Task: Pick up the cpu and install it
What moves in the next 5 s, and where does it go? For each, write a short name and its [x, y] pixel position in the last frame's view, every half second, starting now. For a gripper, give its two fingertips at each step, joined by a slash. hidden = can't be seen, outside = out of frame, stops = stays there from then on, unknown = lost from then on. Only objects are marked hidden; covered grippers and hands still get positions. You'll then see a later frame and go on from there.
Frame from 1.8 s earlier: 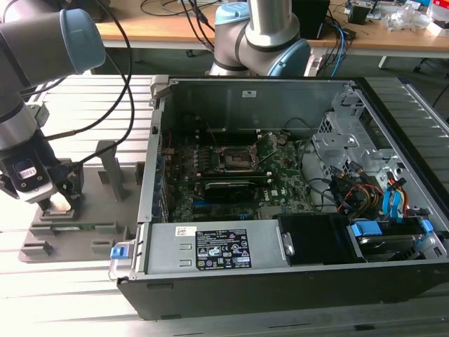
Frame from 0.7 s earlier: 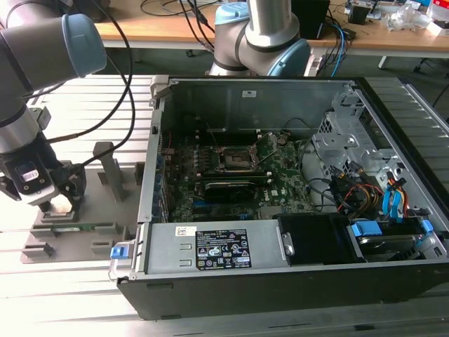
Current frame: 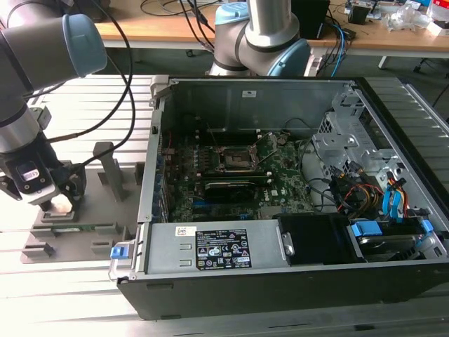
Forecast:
silver square CPU: [60, 206] [60, 206] [60, 206] [60, 206] [60, 206] [57, 202] [56, 199] [54, 197] [51, 192] [47, 187] [44, 182]
gripper: [85, 210]/[58, 213] [83, 211]/[60, 213] [83, 211]/[60, 213] [83, 211]/[60, 213] [83, 210]/[60, 213] [81, 207]/[58, 210] [81, 206]/[56, 208] [79, 204]/[55, 206] [78, 201]/[53, 204] [75, 197]/[49, 199] [72, 193]/[46, 195]

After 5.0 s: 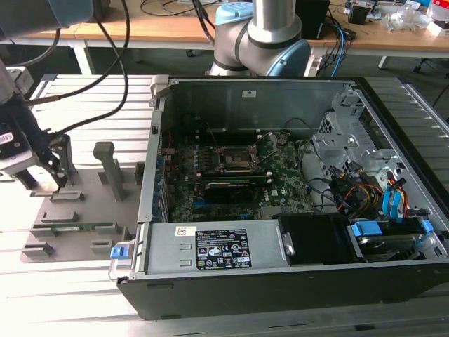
silver square CPU: [44, 182] [39, 176] [35, 171] [31, 164] [24, 153] [16, 143] [10, 133] [10, 121] [13, 114] [19, 110] [35, 109]
gripper: [72, 193]/[46, 195] [69, 188]/[43, 191] [66, 183]/[39, 186] [62, 176]/[34, 179] [58, 169]/[29, 171] [52, 159]/[22, 162] [45, 148]/[14, 151] [44, 140]/[12, 142] [44, 127]/[12, 129] [51, 125]/[19, 127] [62, 124]/[30, 126]

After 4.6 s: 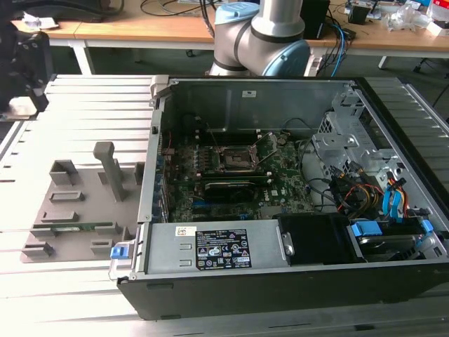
silver square CPU: [20, 109] [38, 109] [56, 109] [74, 109] [92, 109] [110, 109] [128, 109] [147, 109] [171, 110] [194, 113] [215, 116]
gripper: [53, 124]/[21, 127] [64, 124]/[33, 126] [77, 124]/[46, 126] [89, 124]/[59, 126] [115, 123]/[85, 125] [133, 122]/[103, 125] [148, 122]/[118, 124] [163, 122]/[134, 124] [186, 122]/[158, 124] [205, 122]/[177, 124] [223, 125]/[196, 126]

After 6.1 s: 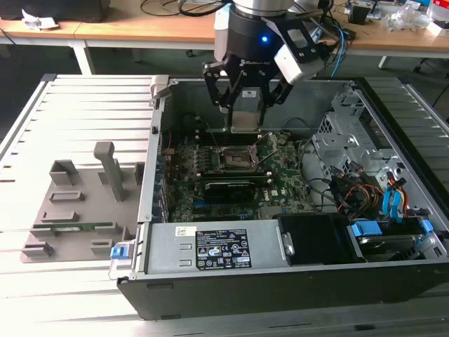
silver square CPU: [245, 122] [257, 126] [264, 128] [262, 131] stops
gripper: [255, 130]/[230, 132] [266, 134]/[242, 135] [273, 134]/[249, 135] [272, 137]/[249, 138] stops

